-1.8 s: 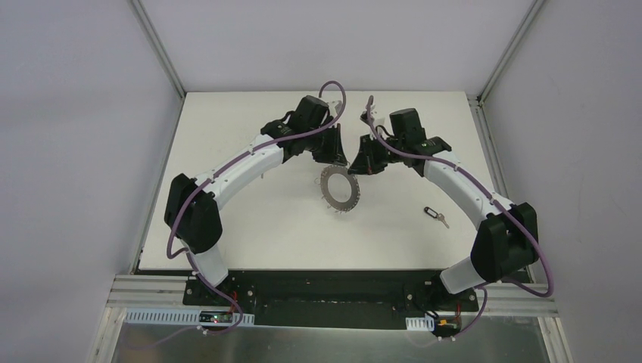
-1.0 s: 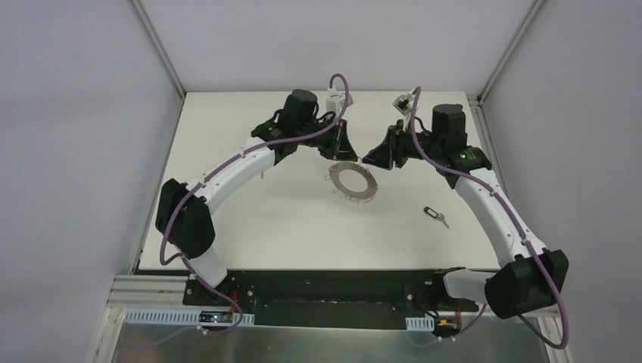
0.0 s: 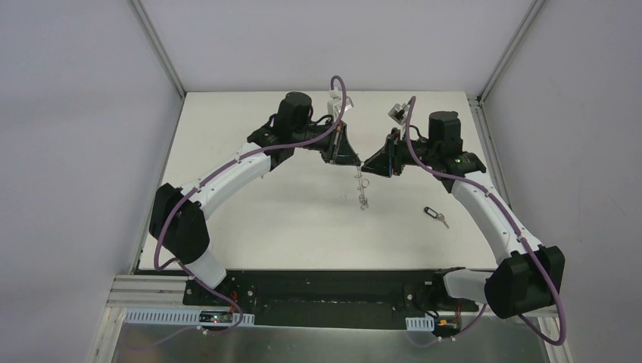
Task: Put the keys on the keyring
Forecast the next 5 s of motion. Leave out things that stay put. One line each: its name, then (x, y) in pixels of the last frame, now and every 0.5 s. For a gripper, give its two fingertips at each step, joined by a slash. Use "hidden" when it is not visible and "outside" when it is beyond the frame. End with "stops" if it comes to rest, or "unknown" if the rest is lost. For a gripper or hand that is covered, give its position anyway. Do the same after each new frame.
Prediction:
metal disc with keyrings: (361, 185) (355, 187) (355, 186) (355, 192) (351, 199) (350, 200) (351, 196) (350, 196) (352, 204) (352, 200) (354, 191)
robot's left gripper: (361, 160)/(362, 161) (361, 162)/(362, 163) (360, 163)/(361, 164) (352, 159)/(354, 167) (357, 167)/(358, 176) (357, 175)/(357, 179) (355, 177)/(355, 181) (352, 182)/(352, 185) (355, 180)/(354, 183) (358, 178)/(358, 180) (359, 178)/(360, 179)
robot's right gripper: (362, 167)/(364, 164) (361, 166)/(363, 164) (363, 166)/(363, 166) (357, 174)/(357, 174) (356, 178)/(356, 178) (355, 179)/(355, 179) (354, 181)/(354, 181) (354, 181)/(354, 181) (355, 180)/(355, 180) (356, 178)/(356, 178) (361, 176)/(364, 171)

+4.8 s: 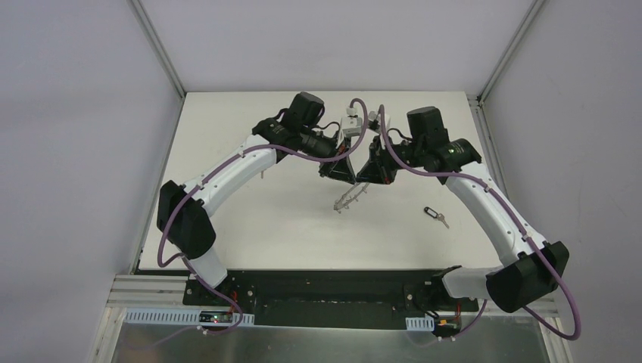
metal disc with keyrings: (352, 195) (359, 183) (363, 188) (366, 177) (361, 182) (357, 201) (360, 198) (362, 194) (368, 194) (365, 191) (369, 188)
robot's left gripper: (358, 179)/(358, 180) (365, 165)/(365, 166) (368, 160)/(368, 160) (368, 160)/(368, 160) (360, 156)/(363, 162) (363, 168)/(364, 174) (363, 174)/(364, 176) (362, 178)/(362, 179) (370, 174)/(370, 174) (373, 165)/(373, 165) (373, 165)/(373, 165)
robot's right gripper: (356, 178)/(357, 177) (374, 170)/(377, 164) (370, 165)/(373, 161) (369, 162)/(369, 162) (367, 166)/(367, 166) (363, 178)/(363, 178) (363, 179)/(363, 179) (363, 179)/(363, 179) (374, 169)/(377, 165) stops

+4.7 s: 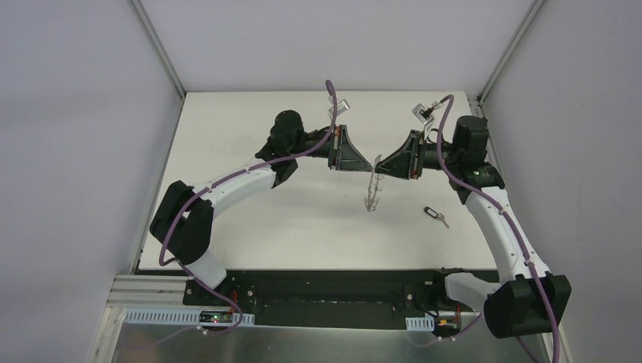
metal disc with keyrings: (374, 185) (365, 191) (364, 193) (361, 197) (358, 200) (356, 202) (362, 193) (367, 191) (364, 189) (361, 188) (355, 203)
robot's left gripper: (373, 165)/(373, 165) (373, 164)/(373, 165) (368, 169)/(369, 173) (361, 168)/(362, 176) (362, 173)/(362, 178) (363, 180)/(363, 182) (363, 177)/(363, 178) (367, 168)/(367, 169) (368, 167)/(368, 167) (367, 167)/(368, 167) (359, 171)/(359, 180)
robot's right gripper: (375, 168)/(376, 166) (375, 166)/(375, 166) (375, 166)/(375, 166) (367, 175)/(367, 175) (363, 181)/(363, 181) (362, 181)/(362, 181) (372, 172)/(376, 164) (373, 169)/(376, 164) (369, 168)/(371, 166) (369, 169)/(369, 169) (363, 183)/(363, 183)

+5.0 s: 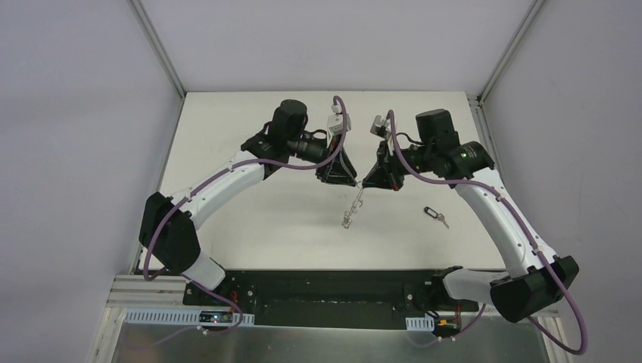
metal disc with keyrings: (354, 204) (355, 204) (357, 204) (361, 197) (362, 189) (360, 181) (359, 185) (354, 188) (353, 190) (365, 195) (373, 207)
robot's left gripper: (358, 172)/(358, 181) (356, 182)/(355, 189) (359, 186)/(358, 190) (363, 183)/(363, 184) (366, 164)/(366, 165) (366, 165)/(366, 165) (366, 165)/(366, 165) (364, 167)/(364, 170) (347, 166)/(350, 174) (323, 166)/(331, 174) (261, 168)/(278, 174)
robot's right gripper: (363, 183)/(363, 183) (360, 187)/(360, 187) (359, 187)/(359, 187) (363, 182)/(366, 178) (374, 170)/(378, 164) (370, 164)/(372, 161) (366, 165)/(367, 164) (363, 169)/(363, 169) (365, 172)/(365, 172) (368, 175)/(368, 175) (371, 189)/(371, 189)

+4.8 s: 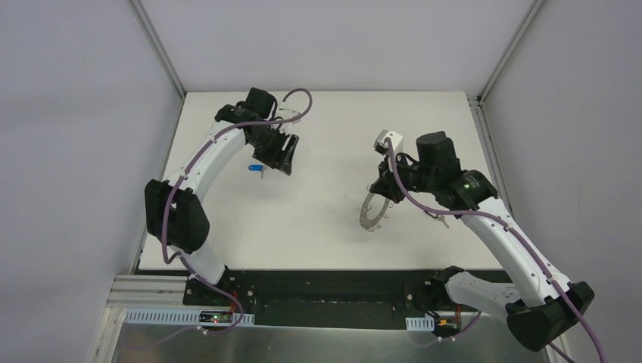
metal disc with keyrings: (375, 208) (367, 205) (359, 203) (365, 204) (372, 207) (373, 208) (379, 199) (374, 200) stops
key with blue tag: (258, 169) (258, 169) (258, 169) (258, 169) (258, 169) (268, 180) (315, 200) (321, 200) (322, 199) stops
robot's left gripper: (275, 164)/(290, 172) (260, 168)/(275, 172) (254, 164)/(269, 164) (261, 163)/(276, 160) (264, 167)/(278, 163) (272, 178)/(286, 176) (318, 196)/(331, 200) (311, 194)/(321, 198) (311, 200)/(319, 203) (315, 199)/(319, 201) (318, 196)/(320, 197)
robot's right gripper: (371, 188)/(371, 188) (368, 189)/(368, 189) (370, 188)/(370, 188) (373, 190)/(373, 190) (375, 190)/(375, 190) (377, 188)/(377, 188) (384, 184)/(384, 184) stops

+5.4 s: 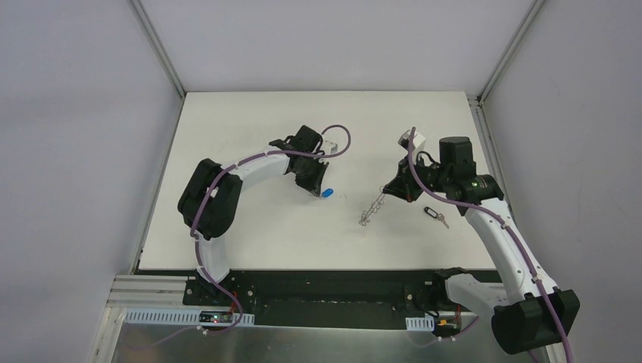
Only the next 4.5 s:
metal disc with keyrings: (375, 205) (376, 205) (376, 205) (377, 206) (378, 207) (372, 205) (364, 202) (351, 202) stops
key with blue tag: (325, 194) (326, 196) (328, 199) (329, 201) (330, 203) (330, 197) (333, 183) (344, 179) (346, 186) (347, 187)
robot's left gripper: (319, 193)/(320, 194) (321, 199)/(323, 200) (322, 200)/(324, 202) (324, 201)/(328, 205) (326, 204)/(328, 205) (328, 204)/(329, 205) (334, 173)/(335, 175) (344, 170)/(344, 172) (346, 176)/(347, 177) (350, 179)/(351, 180)
robot's right gripper: (384, 189)/(384, 189) (384, 189)/(384, 189) (384, 189)/(384, 189) (384, 189)/(384, 189) (384, 189)/(384, 189) (383, 190)/(383, 190) (371, 189)/(371, 189) (358, 181)/(358, 181) stops

